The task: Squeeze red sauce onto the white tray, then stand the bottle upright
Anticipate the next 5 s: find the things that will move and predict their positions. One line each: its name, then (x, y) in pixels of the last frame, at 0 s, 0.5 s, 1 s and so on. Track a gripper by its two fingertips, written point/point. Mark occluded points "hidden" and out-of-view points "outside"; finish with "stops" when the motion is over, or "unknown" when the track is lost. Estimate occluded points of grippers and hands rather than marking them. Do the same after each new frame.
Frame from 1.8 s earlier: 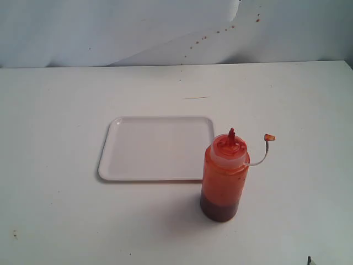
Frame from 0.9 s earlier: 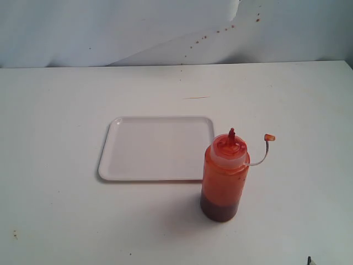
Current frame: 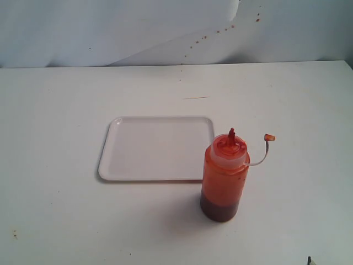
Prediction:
robot's left gripper: outside outside outside (91, 94)/(91, 94) (107, 127)/(107, 127) (144, 150)/(144, 150) (172, 170)/(172, 170) (163, 141)/(176, 183) (160, 120)/(178, 161) (187, 152)/(189, 183) (207, 165)/(206, 196)

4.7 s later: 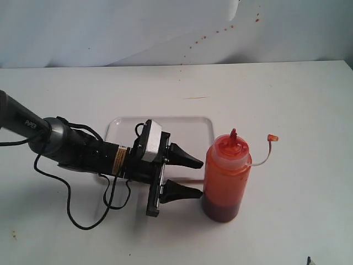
red sauce squeeze bottle: (226, 178) (228, 178) (230, 178) (231, 178) (231, 178) (231, 178) (231, 177) (232, 177) (236, 177) (244, 177) (240, 176)
robot's left gripper: (204, 165)/(203, 194) (206, 156)/(208, 195) (206, 151)/(210, 192) (207, 152)/(208, 198) (207, 157)/(206, 203) (223, 166)/(222, 216) (233, 164)/(237, 214) (235, 166)/(240, 213) (250, 181)/(252, 230) (248, 187)/(251, 220) (246, 184)/(244, 218)

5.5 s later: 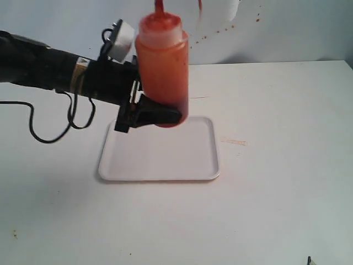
red sauce squeeze bottle: (164, 69) (126, 61) (104, 68) (106, 59) (109, 50) (109, 63) (117, 68) (131, 81) (133, 89) (135, 92) (135, 93)
robot's left gripper: (182, 89)/(181, 117) (144, 88)/(147, 105) (113, 91)/(125, 105) (120, 79)/(132, 106) (99, 40)/(109, 76) (88, 30)/(84, 66) (99, 30)/(82, 59) (120, 44)/(99, 70) (128, 54)/(106, 78) stops
robot's right gripper: outside outside outside outside outside (226, 6)/(226, 6) (200, 33)/(210, 37) (159, 57)/(167, 42) (141, 72)/(147, 53) (114, 97)/(125, 77) (114, 104)/(124, 86)

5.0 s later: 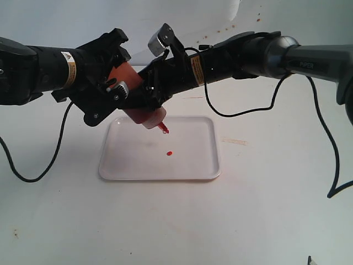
robot's right gripper: (114, 104)/(124, 86) (115, 102)/(125, 85) (113, 104)/(129, 80) (112, 104)/(129, 81) (104, 110)/(121, 86) (116, 119)/(129, 98) (117, 117)/(128, 99) (116, 118)/(127, 100) (112, 112)/(125, 86) (114, 106)/(124, 87) (114, 109)/(131, 80)

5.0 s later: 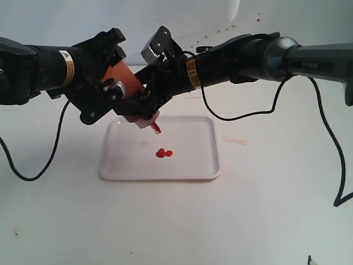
red sauce squeeze bottle: (130, 92) (130, 89) (132, 92) (135, 94) (139, 102) (113, 91) (119, 84) (158, 84) (168, 81) (175, 81) (180, 84)
robot's left gripper: (123, 53)/(99, 75) (123, 53)/(99, 75) (122, 52)/(100, 77) (118, 62)/(101, 90) (110, 79)/(108, 113) (94, 87)/(111, 118) (111, 94)/(129, 117) (163, 98)/(176, 126) (159, 91)/(175, 115) (177, 98)/(192, 124) (178, 99)/(193, 125)
robot's right gripper: (114, 109)/(131, 80) (151, 86)/(164, 66) (213, 56)/(220, 50) (234, 48)/(234, 48) (237, 53)/(237, 53) (259, 60)/(259, 60) (274, 41)/(274, 41) (217, 67)/(227, 57) (184, 101)/(206, 62) (148, 91)/(177, 65) (150, 88)/(171, 67)

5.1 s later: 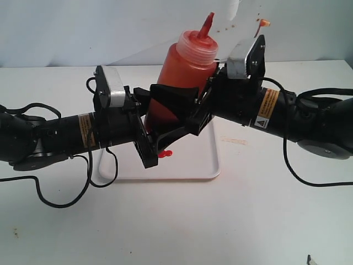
red sauce squeeze bottle: (180, 84) (180, 92) (215, 89) (228, 130) (215, 170) (206, 181) (207, 185) (208, 185) stops
robot's left gripper: (178, 99)/(193, 125) (174, 93)/(197, 131) (171, 98)/(194, 136) (147, 88)/(172, 121) stops
robot's right gripper: (150, 89)/(171, 68) (150, 97)/(169, 73) (185, 89)/(205, 68) (202, 148)/(209, 124) (192, 194)/(189, 161) (188, 207)/(183, 172) (186, 207)/(183, 167) (188, 212)/(182, 159) (195, 194)/(188, 134) (194, 162)/(196, 100) (194, 118)/(209, 48)

